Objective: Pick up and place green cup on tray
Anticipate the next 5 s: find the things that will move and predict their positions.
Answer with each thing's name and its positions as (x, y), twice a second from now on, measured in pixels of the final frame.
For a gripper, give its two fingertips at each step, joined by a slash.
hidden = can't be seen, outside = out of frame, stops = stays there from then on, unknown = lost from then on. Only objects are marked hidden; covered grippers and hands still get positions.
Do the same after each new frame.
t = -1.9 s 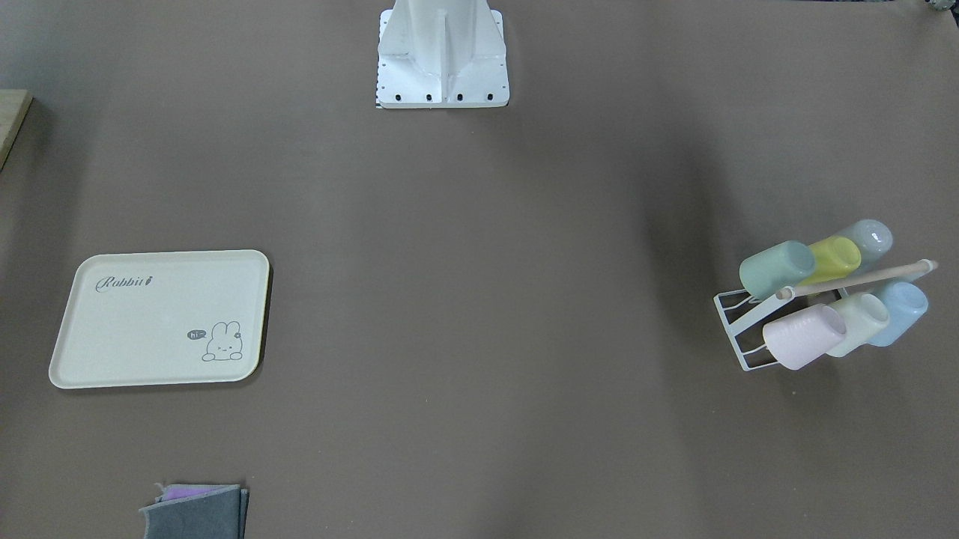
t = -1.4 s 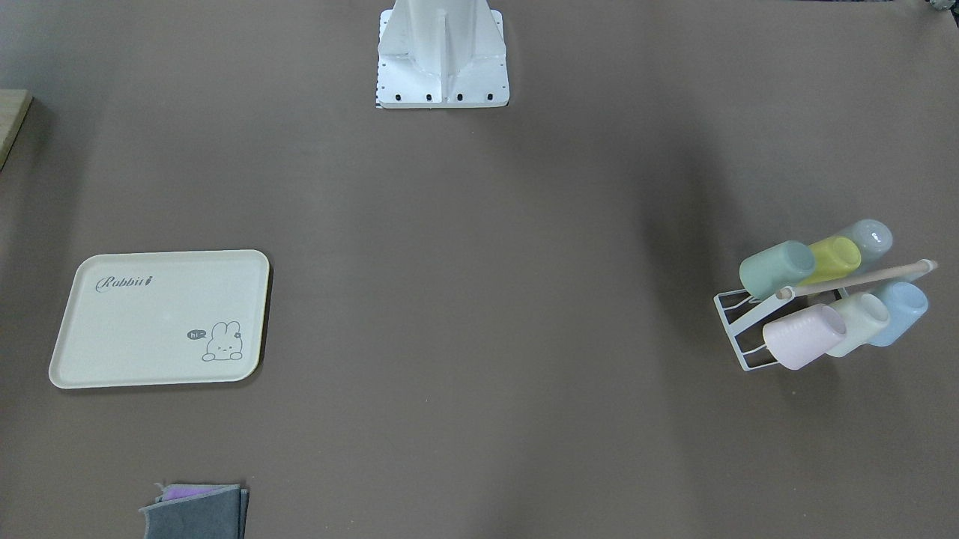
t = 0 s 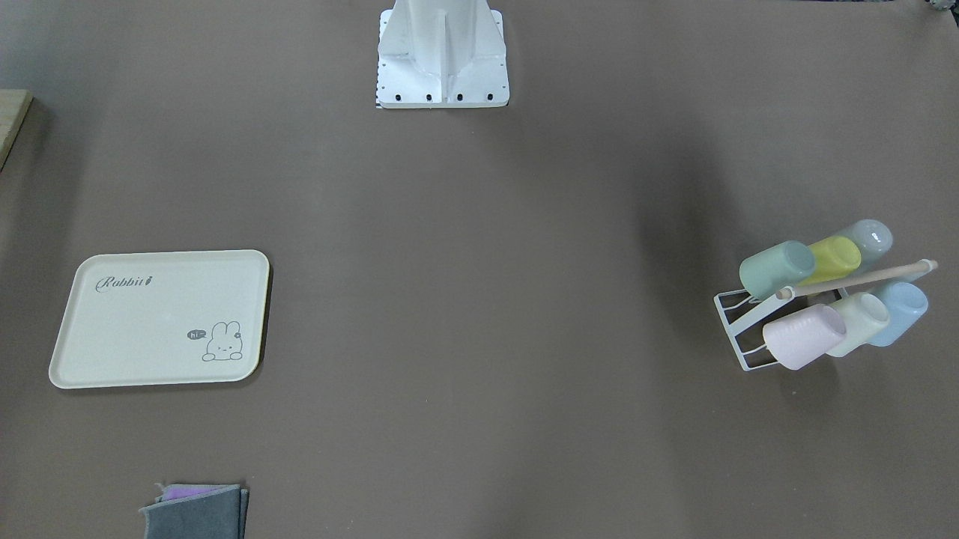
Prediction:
robot's left gripper: outside outside outside outside outside outside/(895, 189) (900, 167)/(826, 144) (822, 138)/(760, 111) (776, 138)/(726, 109) (735, 150)/(701, 122) (720, 168)/(702, 144)
robot's right gripper: outside outside outside outside outside (30, 275)/outside (63, 295)/(16, 311) (85, 299)/(42, 312) (92, 307)/(57, 317) (88, 311)/(65, 317) (84, 314)/(63, 319)

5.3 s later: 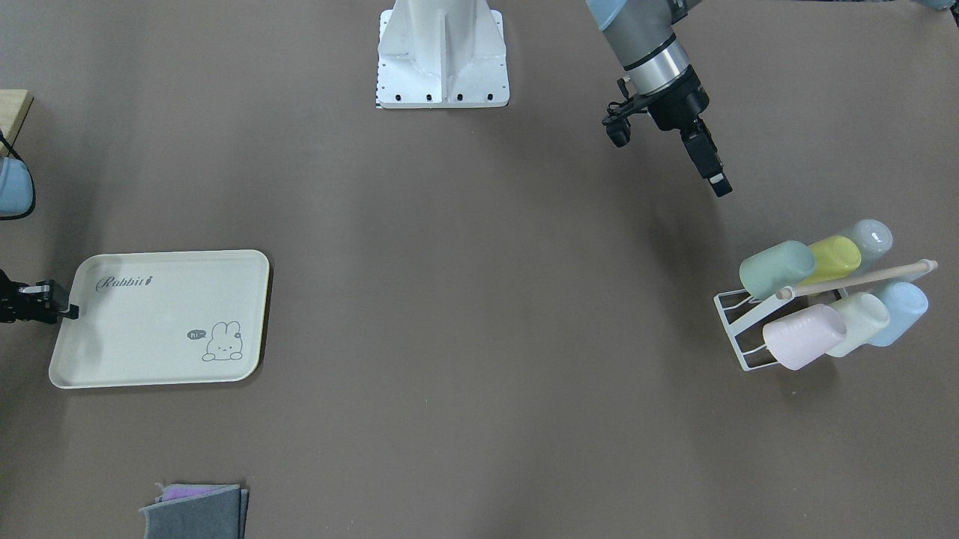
white rabbit tray: (160, 319) (160, 319) (163, 319) (171, 317) (179, 316) (247, 311) (327, 306) (402, 300) (425, 288) (449, 276) (457, 272)
robot's left gripper: (726, 192)/(718, 170) (733, 224)/(742, 202) (739, 225)/(762, 203) (730, 233)/(762, 213) (733, 240)/(766, 219) (736, 244)/(769, 222) (738, 247)/(773, 225) (740, 249)/(778, 228) (740, 254)/(779, 234) (743, 261)/(782, 240) (751, 267)/(789, 245)
robot's right gripper: (84, 314)/(64, 320) (83, 317)/(66, 321) (84, 322)/(68, 326) (79, 325)/(75, 326) (85, 329)/(83, 330) (135, 329)/(133, 329) (260, 308)/(258, 309) (350, 294)/(348, 294) (387, 276)/(385, 277) (379, 273)/(377, 274) (357, 284)/(345, 286)

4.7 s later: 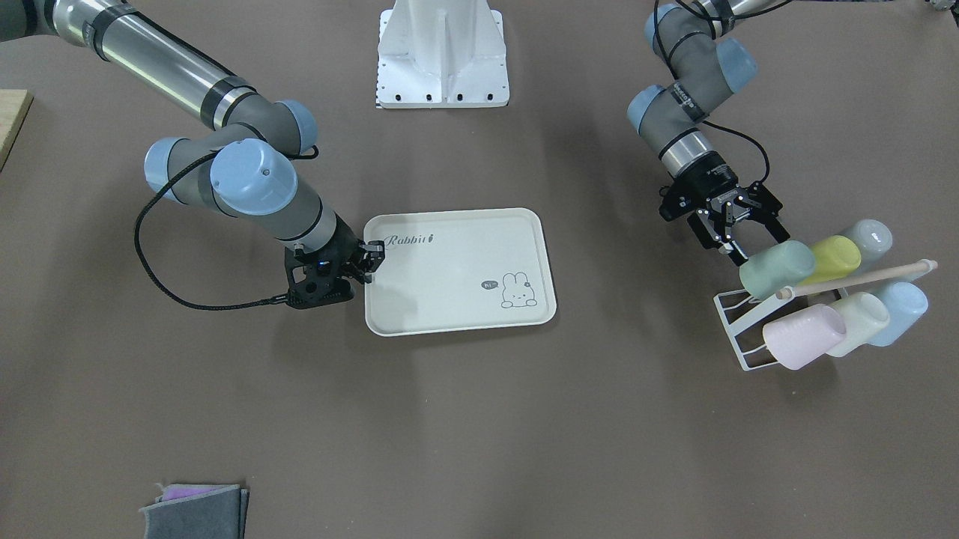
green cup: (776, 268) (776, 268) (777, 268) (778, 268) (779, 268) (780, 269) (781, 269) (780, 267) (784, 262) (792, 254) (800, 245)
robot's left gripper: (746, 263)/(785, 242) (753, 268)/(791, 245) (760, 273)/(797, 250) (765, 280)/(802, 257) (767, 282)/(803, 259) (766, 284)/(800, 263) (773, 286)/(798, 270) (771, 284)/(797, 268) (775, 281)/(802, 265) (782, 271)/(810, 255) (796, 253)/(825, 238)
robot's right gripper: (371, 276)/(368, 277) (340, 296)/(318, 299) (224, 335)/(164, 350) (66, 300)/outside outside outside outside outside outside stops

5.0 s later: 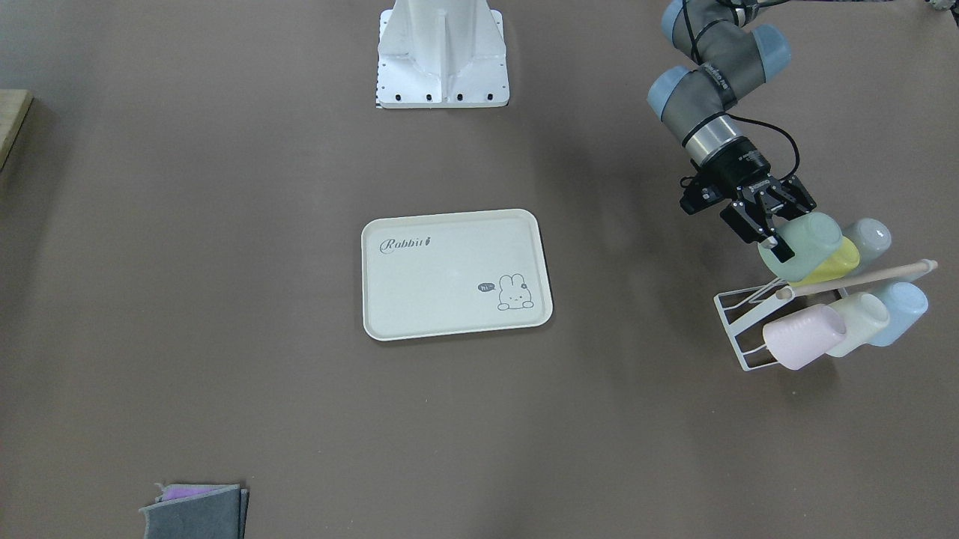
green cup: (800, 246) (787, 226) (774, 206) (757, 197) (738, 190) (694, 192) (632, 199) (563, 200) (490, 195) (444, 202) (435, 223)
robot's left gripper: (796, 253)/(825, 238) (798, 234)/(829, 225) (771, 211)/(796, 213) (758, 195)/(770, 206) (737, 190)/(736, 202) (714, 201)/(694, 204) (648, 214)/(620, 206) (574, 224)/(544, 210) (493, 220)/(467, 198) (447, 213)/(420, 188) (430, 235)/(403, 210)

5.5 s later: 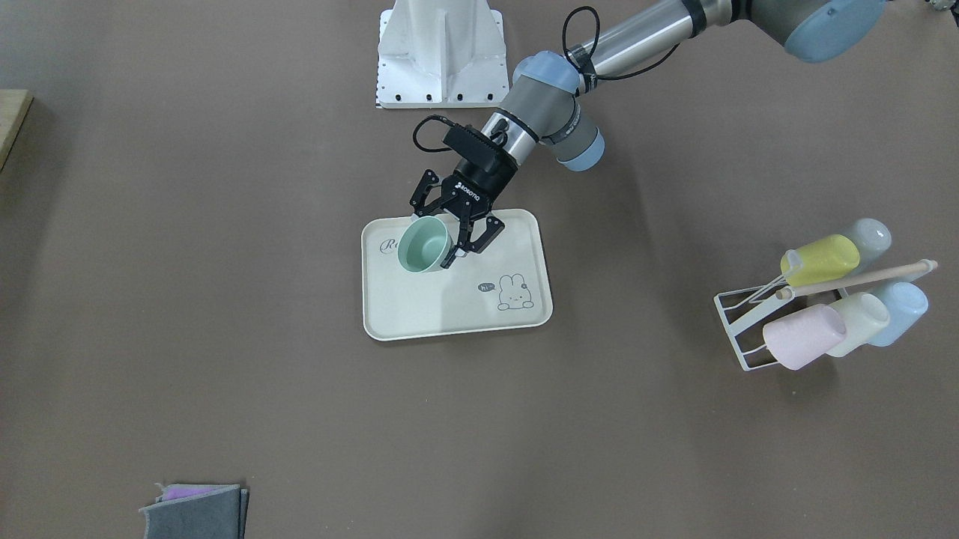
green cup: (426, 246) (433, 258) (441, 268) (449, 271) (453, 270) stops
robot's left gripper: (441, 266)/(410, 242) (448, 281)/(416, 259) (459, 289)/(427, 268) (464, 289)/(432, 269) (472, 284)/(430, 256) (471, 272)/(427, 241) (444, 251)/(397, 213) (464, 311)/(405, 265) (504, 310)/(443, 264) (612, 292)/(548, 256) (753, 302)/(684, 267)

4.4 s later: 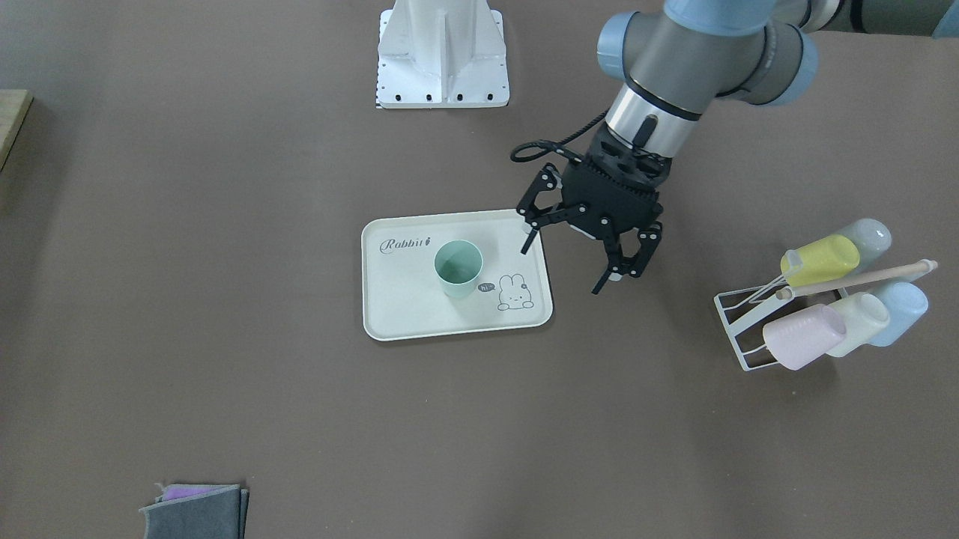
robot's left gripper: (590, 289)/(526, 253) (735, 303)/(667, 268) (906, 299)/(829, 265) outside outside outside outside outside outside outside outside

